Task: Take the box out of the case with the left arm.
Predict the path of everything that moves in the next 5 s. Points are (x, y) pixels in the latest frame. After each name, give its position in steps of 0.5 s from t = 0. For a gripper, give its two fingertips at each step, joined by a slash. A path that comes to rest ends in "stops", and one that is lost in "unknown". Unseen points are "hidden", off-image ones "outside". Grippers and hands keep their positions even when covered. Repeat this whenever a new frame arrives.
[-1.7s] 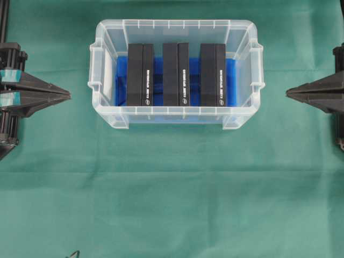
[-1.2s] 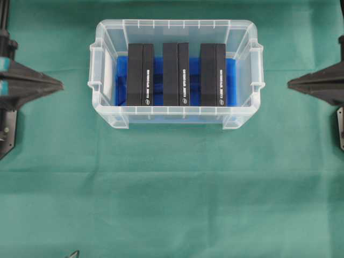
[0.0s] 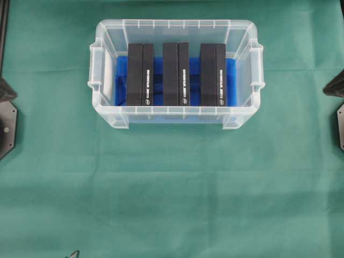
robot's left gripper: (10, 91)/(10, 92) outside outside outside outside outside/(12, 66) outside/(15, 63) (7, 57)/(51, 61) (71, 57)/(114, 64) (124, 54)/(168, 62) (150, 55)/(194, 62)
robot's right gripper: (330, 93)/(330, 91) outside outside (343, 97)/(343, 95) (343, 97)/(343, 95) (340, 94)/(341, 92) (341, 94)/(341, 92) (341, 94)/(341, 92) (342, 94)/(342, 92) (342, 94)/(342, 92) (342, 90)/(342, 89)

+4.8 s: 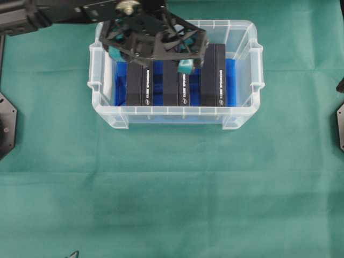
robot's left gripper: (145, 55)/(189, 62) (151, 58)/(195, 63) (153, 59)/(197, 65) (153, 56)/(196, 61) (154, 56)/(197, 62) (154, 55)/(197, 60) (162, 62)/(202, 67) (160, 65)/(199, 69) (159, 66)/(196, 71) (159, 69)/(195, 73) (158, 69)/(194, 72)
robot's right gripper: (342, 91)/(342, 89) (342, 90)/(342, 88) (342, 90)/(342, 88) (342, 90)/(342, 88) (342, 90)/(342, 88) (342, 90)/(342, 88) (342, 91)/(342, 89) (339, 92)/(340, 90) (335, 92)/(335, 90) (329, 92)/(329, 90) (326, 92)/(327, 90)

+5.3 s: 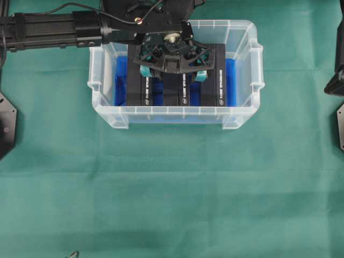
black camera box: (176, 78) (176, 78) (176, 77) (174, 67) (173, 55) (172, 56) (173, 60) (172, 64) (171, 66) (166, 119) (162, 173)
robot's left gripper: (161, 69)/(197, 72) (167, 72)/(189, 72) (163, 71)/(185, 71) (162, 53)/(188, 53) (159, 36)/(188, 36) (159, 36)/(187, 37) (159, 39)/(188, 39) (160, 41)/(188, 42) (159, 49)/(188, 50) (160, 102)/(190, 104) (150, 163)/(182, 166)

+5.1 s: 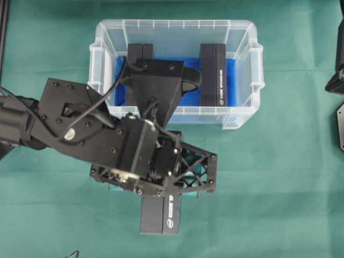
robot's left gripper: (149, 168)/(181, 171) (150, 169)/(181, 172) (154, 174)/(180, 176) (157, 176)/(180, 178) (156, 178)/(179, 180) (153, 178)/(176, 180) (154, 179)/(184, 182) (148, 178)/(183, 182) (143, 165)/(182, 170) (137, 158)/(177, 162) (81, 162)/(119, 169)

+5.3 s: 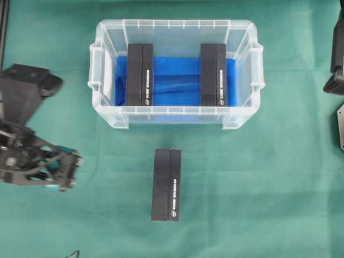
robot's left gripper: (40, 159)/(78, 167) (17, 153)/(55, 161) (6, 102)/(45, 106) (1, 61)/(40, 64) (4, 62)/(43, 64) (52, 51)/(90, 54) (108, 52)/(146, 56) (116, 59)/(155, 62) (116, 59)/(155, 63) (116, 60)/(155, 63) (116, 62)/(154, 66)

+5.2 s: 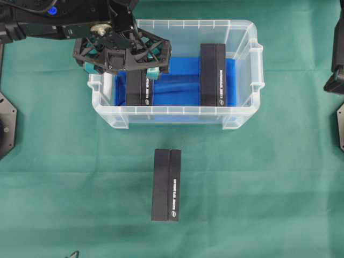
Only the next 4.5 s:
black camera box: (140, 78) (140, 78) (140, 78) (140, 78) (140, 78) (141, 77) (143, 76) (140, 70) (133, 59) (130, 58)
robot's left gripper: (116, 65)/(153, 68) (124, 73)/(158, 76) (123, 76)/(156, 79) (128, 74)/(160, 75) (133, 74)/(155, 75) (133, 74)/(155, 75) (134, 71)/(158, 72) (126, 55)/(152, 55) (116, 39)/(146, 39) (114, 38)/(144, 39)

